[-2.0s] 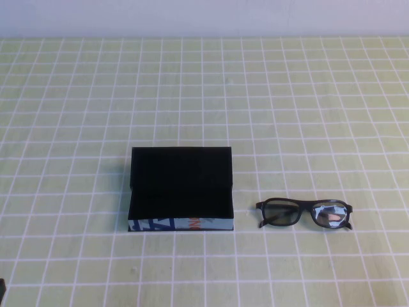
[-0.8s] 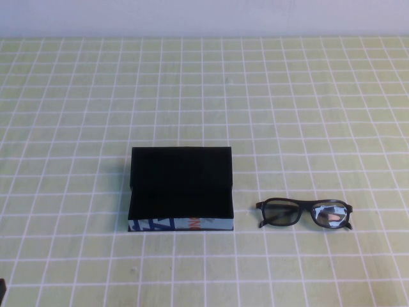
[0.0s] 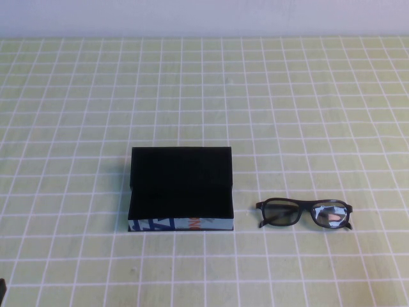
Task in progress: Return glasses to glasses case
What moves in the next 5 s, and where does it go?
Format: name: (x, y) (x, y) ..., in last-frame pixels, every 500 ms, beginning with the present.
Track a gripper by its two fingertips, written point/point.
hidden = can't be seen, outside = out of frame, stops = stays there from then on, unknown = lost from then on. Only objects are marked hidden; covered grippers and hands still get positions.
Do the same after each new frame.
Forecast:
robot's right gripper: outside outside outside outside outside outside outside (385, 154)/(385, 154) (333, 181)/(333, 180) (303, 199)/(313, 177) (302, 216)/(310, 199)

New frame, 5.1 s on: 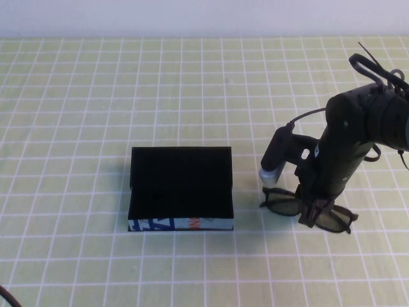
black-framed glasses: (309, 210) (296, 180) (201, 172) (194, 182) (188, 192) (181, 201) (181, 203) stops
robot's left gripper: outside outside outside outside outside outside outside outside (86, 271)/(86, 271) (153, 234)/(153, 234) (157, 231)/(157, 231)
robot's right gripper: (305, 212)/(308, 204) (291, 182)/(292, 180) (198, 172)/(199, 169) (178, 197)/(178, 195) (176, 199)/(176, 192) (170, 192)/(170, 186) (123, 185)/(124, 183) (125, 181)/(126, 179) (174, 105)/(176, 103) (201, 107)/(202, 106) (201, 134)/(202, 133)

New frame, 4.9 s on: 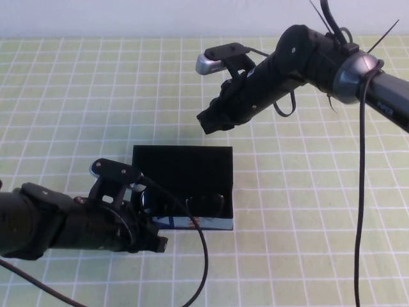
black glasses case: (182, 188) (183, 194) (184, 200) (183, 207) stops
robot's left gripper: (155, 233)/(156, 233) (158, 229)/(158, 229) (158, 226)/(158, 226) (131, 220)/(131, 220) (23, 257)/(24, 258) outside (18, 251)/(18, 251) (23, 240)/(23, 240) (24, 241)/(24, 241) (19, 250)/(19, 250) outside
robot's right gripper: (206, 128)/(207, 127) (188, 149)/(189, 149) (164, 166)/(165, 166) (180, 202)/(181, 201) (204, 148)/(206, 146) (286, 49)/(288, 47) (404, 129)/(407, 127) outside outside outside outside

